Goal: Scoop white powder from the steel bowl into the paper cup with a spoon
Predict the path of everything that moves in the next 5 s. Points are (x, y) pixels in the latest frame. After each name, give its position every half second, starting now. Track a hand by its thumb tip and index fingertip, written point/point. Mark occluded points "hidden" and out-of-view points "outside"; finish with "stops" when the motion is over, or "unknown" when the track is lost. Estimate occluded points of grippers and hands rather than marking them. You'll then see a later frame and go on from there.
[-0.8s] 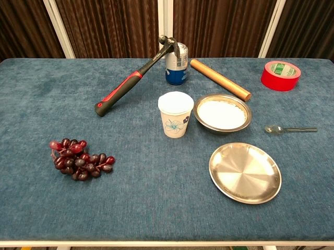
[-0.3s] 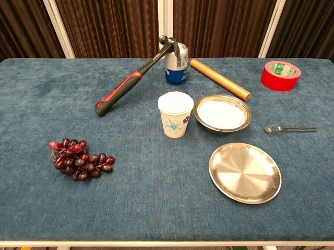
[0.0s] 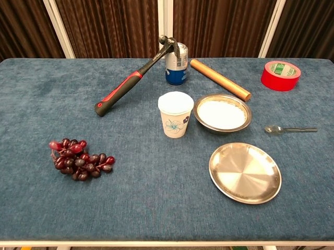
clear plastic spoon: (289, 130) (289, 130) (289, 130) (289, 130) (288, 131) (291, 126) (276, 111) (250, 102) (234, 105) (227, 105) (231, 103)
five-fingered robot hand: outside (304, 131)/(286, 114) (303, 130)/(290, 119) (301, 133)/(293, 125) (298, 135)/(293, 129) (300, 129)/(296, 124) (286, 112)/(280, 108) (262, 99)/(256, 97) (246, 99)/(241, 98) (237, 101)/(233, 98) (242, 101)/(238, 98)

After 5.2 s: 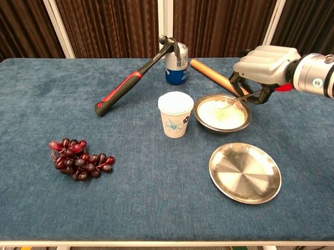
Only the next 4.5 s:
clear plastic spoon: (235, 100) (224, 83) (199, 85) (178, 83) (177, 85) (185, 86) (194, 75) (232, 100) (255, 149) (252, 168)
five-fingered robot hand: (247, 99)/(243, 96) (236, 82)/(230, 79) (212, 80)/(207, 78) (188, 69)/(181, 69) (184, 71)/(177, 70) (193, 71)/(186, 70) (206, 62)/(199, 61) (246, 95)/(240, 91) (263, 149)/(256, 145) (256, 170)/(247, 166)

